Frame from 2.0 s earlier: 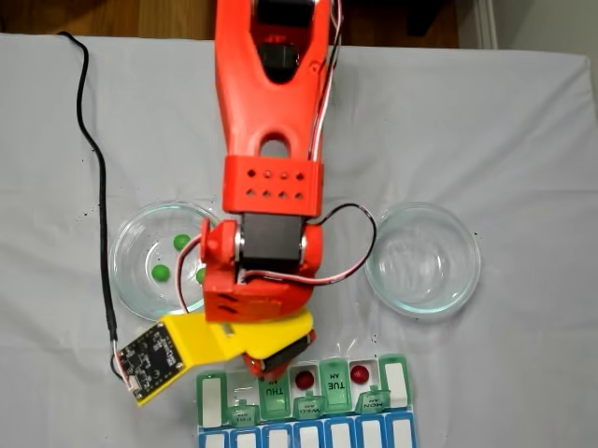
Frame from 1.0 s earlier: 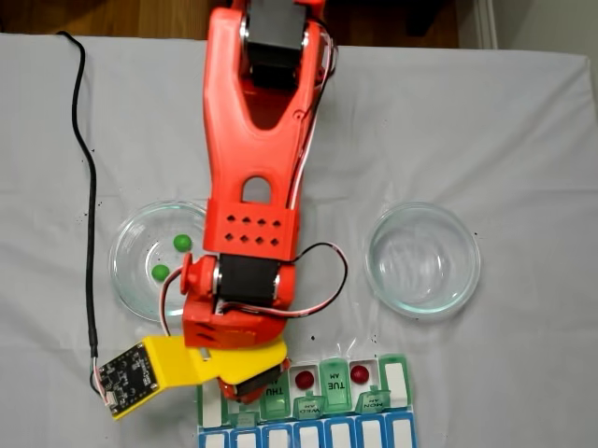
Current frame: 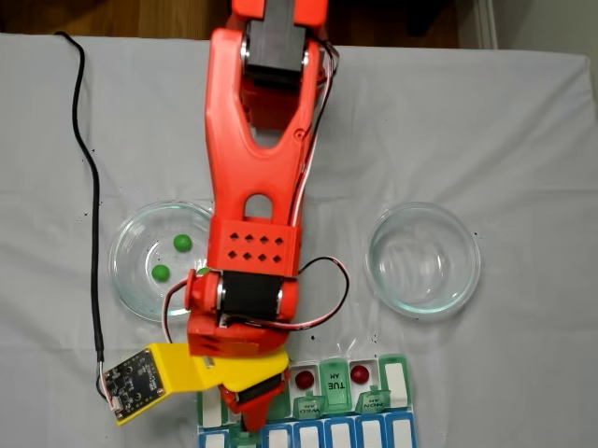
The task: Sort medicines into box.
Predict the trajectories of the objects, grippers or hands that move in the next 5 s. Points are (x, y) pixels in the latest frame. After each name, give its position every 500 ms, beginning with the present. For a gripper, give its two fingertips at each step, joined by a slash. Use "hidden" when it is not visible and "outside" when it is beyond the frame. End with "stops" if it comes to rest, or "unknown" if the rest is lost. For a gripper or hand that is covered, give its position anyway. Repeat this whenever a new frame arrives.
gripper: (240, 380)/(255, 414) (213, 319)/(216, 323) (189, 275)/(189, 275) (183, 257)/(197, 280) (180, 252)/(197, 281) (184, 258)/(200, 287) (189, 256)/(205, 282) (195, 260)/(209, 284) (203, 256)/(217, 279) (211, 237)/(227, 260) (221, 228)/(228, 237)

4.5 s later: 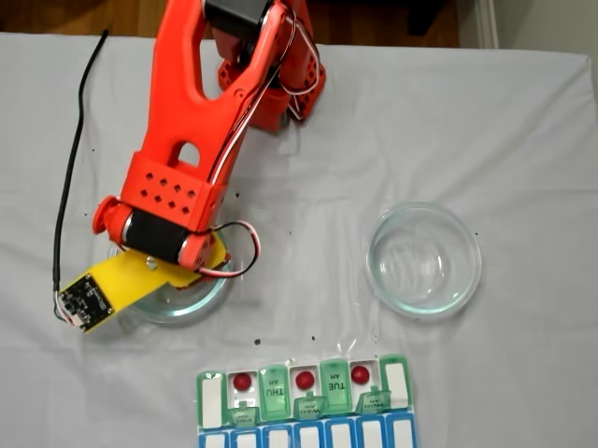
gripper: (211, 237)/(227, 260) (221, 228)/(228, 237) (225, 225)/(231, 233) (217, 246)/(223, 254) (208, 295)/(214, 305) (334, 346)/(341, 355) (351, 355)/(358, 364) (356, 367)/(363, 376) (361, 379)/(367, 388) (362, 370)/(383, 400) (337, 327)/(339, 330)

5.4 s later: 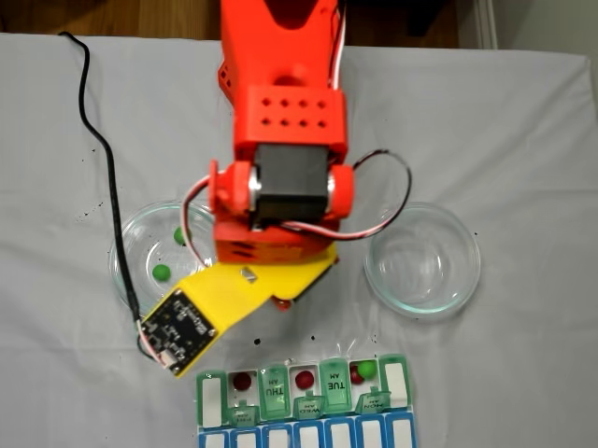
gripper: (278, 283)/(278, 283) (202, 252)/(206, 256) (179, 228)/(202, 247) (175, 241)/(200, 261) (192, 227)/(218, 246) (182, 224)/(209, 237) (177, 222)/(202, 230) (171, 226)/(196, 234) (179, 214)/(204, 222) (179, 216)/(188, 219) (174, 229)/(183, 233)

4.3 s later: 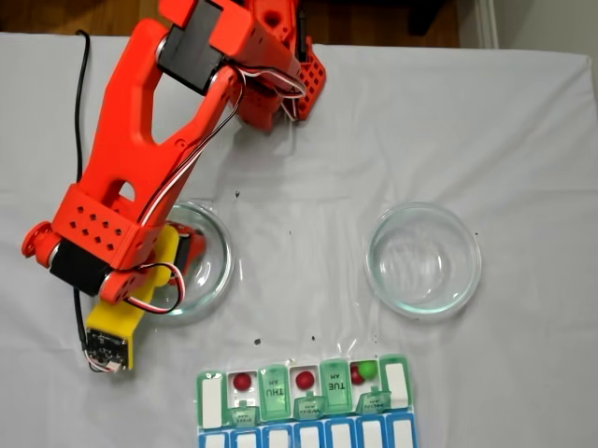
gripper: (179, 216)/(194, 221) (179, 218)/(188, 222) (181, 247)/(191, 251) (211, 321)/(220, 328) (282, 353)/(289, 361) (287, 361)/(294, 369) (290, 353)/(298, 361) (292, 371)/(299, 378) (297, 388)/(304, 396) (299, 394)/(316, 416) (274, 350)/(276, 352)

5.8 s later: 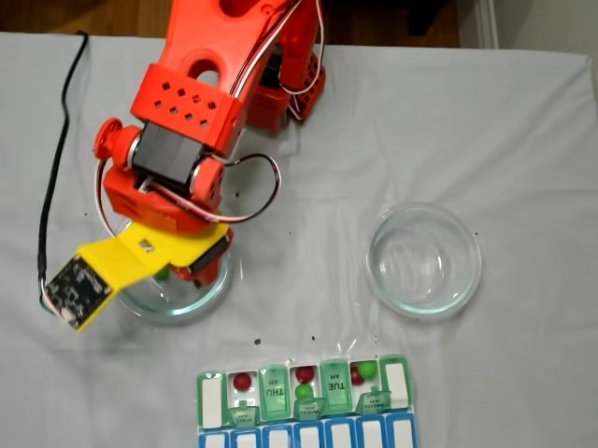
gripper: (180, 262)/(198, 279) (145, 270)/(164, 293) (153, 266)/(173, 284) (154, 272)/(172, 289) (160, 272)/(177, 288) (161, 274)/(177, 289) (164, 269)/(182, 284) (165, 267)/(172, 273) (194, 281)/(201, 288) (236, 356)/(240, 366) (237, 399)/(240, 409)

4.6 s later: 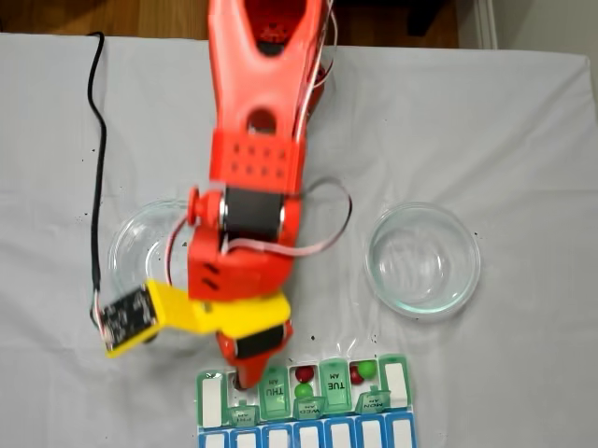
green MON AM lid: (373, 401) (373, 401) (373, 401) (373, 401) (373, 401) (373, 401) (373, 401) (372, 398) (369, 391) (367, 386) (367, 385)
gripper: (239, 368)/(243, 377) (237, 404)/(240, 414) (245, 400)/(253, 424) (262, 392)/(263, 396) (406, 416)/(406, 416) (400, 421)/(400, 421) (390, 421)/(390, 421) (374, 395)/(374, 395) (357, 382)/(357, 382) (366, 365)/(366, 365) (358, 350)/(358, 350)

